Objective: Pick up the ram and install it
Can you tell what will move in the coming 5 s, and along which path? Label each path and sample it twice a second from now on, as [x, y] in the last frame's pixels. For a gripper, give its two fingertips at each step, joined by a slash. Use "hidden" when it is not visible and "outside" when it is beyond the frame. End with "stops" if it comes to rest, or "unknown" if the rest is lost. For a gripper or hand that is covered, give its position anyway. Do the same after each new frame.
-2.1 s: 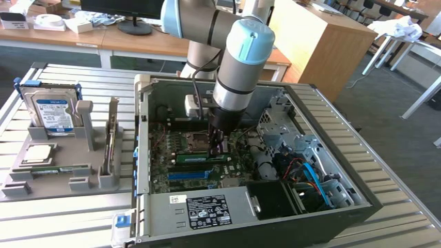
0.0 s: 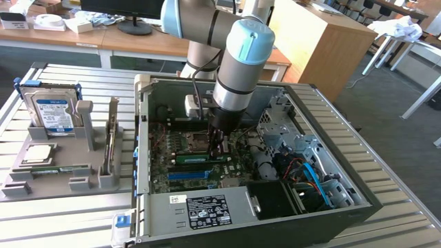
gripper: [210, 154]/[211, 158] [210, 153]/[212, 158] [211, 152]/[212, 157] [211, 150]/[212, 155] [212, 149]/[213, 153] [212, 147]/[213, 152] [213, 145]/[214, 150] [214, 142]/[215, 147] [214, 140]/[216, 145] [215, 137]/[217, 142] [216, 134]/[217, 139]

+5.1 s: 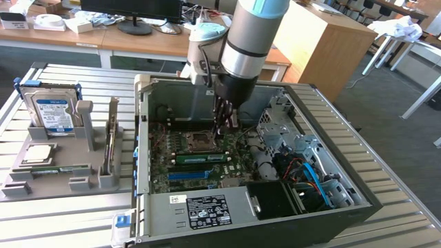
gripper: [216, 134]/[218, 138] [217, 131]/[218, 135] [218, 127]/[219, 132] [219, 124]/[220, 129] [220, 121]/[221, 126] [221, 118]/[222, 123] [222, 116]/[223, 121] stops

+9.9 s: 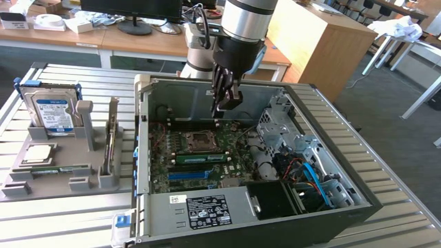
gripper: [215, 112]/[217, 117] [215, 112]/[217, 117] [216, 113]/[217, 116] [216, 114]/[216, 114] [216, 114]/[216, 114] [217, 114]/[217, 114] [221, 115]/[221, 115] [225, 115]/[225, 115] [229, 115]/[229, 115] [232, 115]/[232, 115] [235, 115]/[235, 115]

